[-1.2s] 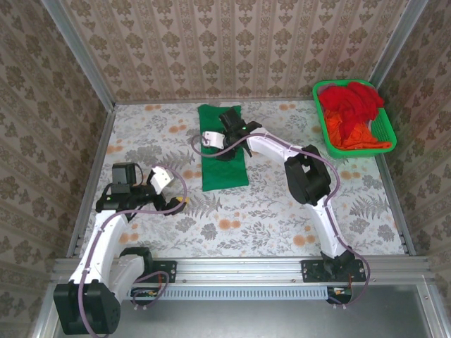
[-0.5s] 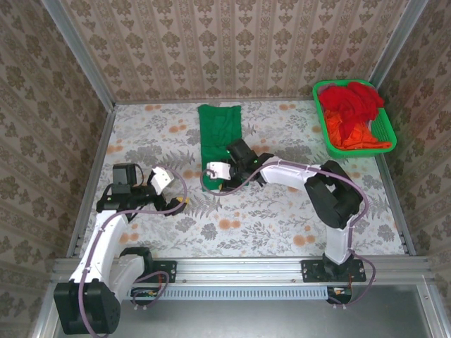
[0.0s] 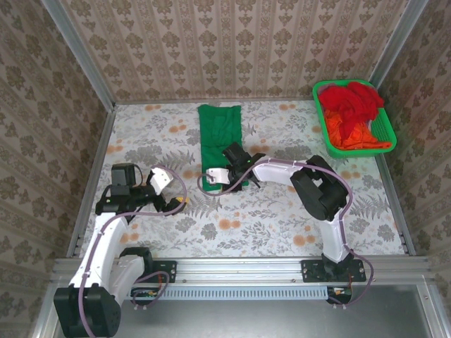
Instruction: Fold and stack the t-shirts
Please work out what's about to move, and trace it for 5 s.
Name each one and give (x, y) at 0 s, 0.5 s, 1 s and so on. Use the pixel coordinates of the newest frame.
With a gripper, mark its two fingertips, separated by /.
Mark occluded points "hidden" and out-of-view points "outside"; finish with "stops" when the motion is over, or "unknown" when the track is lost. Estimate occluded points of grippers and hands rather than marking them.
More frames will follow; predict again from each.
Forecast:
green t-shirt: (222, 147) (225, 161) (232, 176) (234, 175) (234, 166) (233, 164) (233, 162) stops
robot's left gripper: (174, 177)/(187, 198) (172, 172)/(191, 178) (194, 168)/(208, 163) (210, 160)/(210, 160) (214, 161)/(214, 161) (214, 162)/(214, 162) (214, 162)/(214, 162) (214, 163)/(214, 163) (209, 165)/(211, 164) (199, 166)/(210, 161) (194, 163)/(209, 158)
robot's right gripper: (222, 188)/(222, 181) (231, 197)/(231, 197) (242, 210)/(242, 210) (244, 211)/(244, 210) (232, 170)/(232, 170) (229, 148)/(229, 148) (228, 142)/(228, 142) (225, 145)/(228, 126) (232, 131)/(251, 119) (245, 146)/(255, 147) (240, 155)/(245, 157)

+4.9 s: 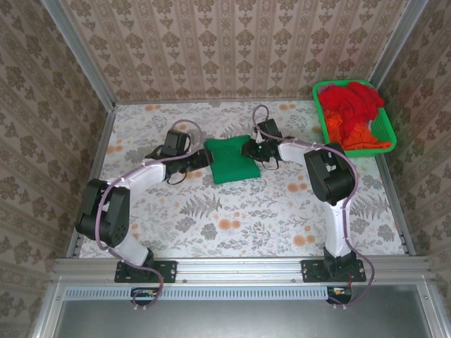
green t-shirt: (233, 160) (227, 163) (213, 165) (188, 165) (160, 165) (125, 166) (114, 168) stops
robot's left gripper: (195, 164)/(210, 159) (210, 148)/(233, 148) (236, 160)/(249, 164) (232, 168)/(232, 168) (175, 166)/(177, 166) (138, 165)/(140, 166) (135, 153)/(158, 160) (142, 161)/(168, 166) (143, 166)/(168, 169) (139, 162)/(163, 163) (139, 161)/(163, 162)
robot's right gripper: (242, 153)/(248, 155) (251, 150)/(267, 156) (283, 171)/(301, 175) (280, 175)/(298, 177) (232, 187)/(250, 172) (200, 193)/(213, 171) (209, 182)/(226, 162) (274, 161)/(299, 154) (306, 156)/(332, 156) (301, 158)/(325, 158) (301, 157)/(325, 157)

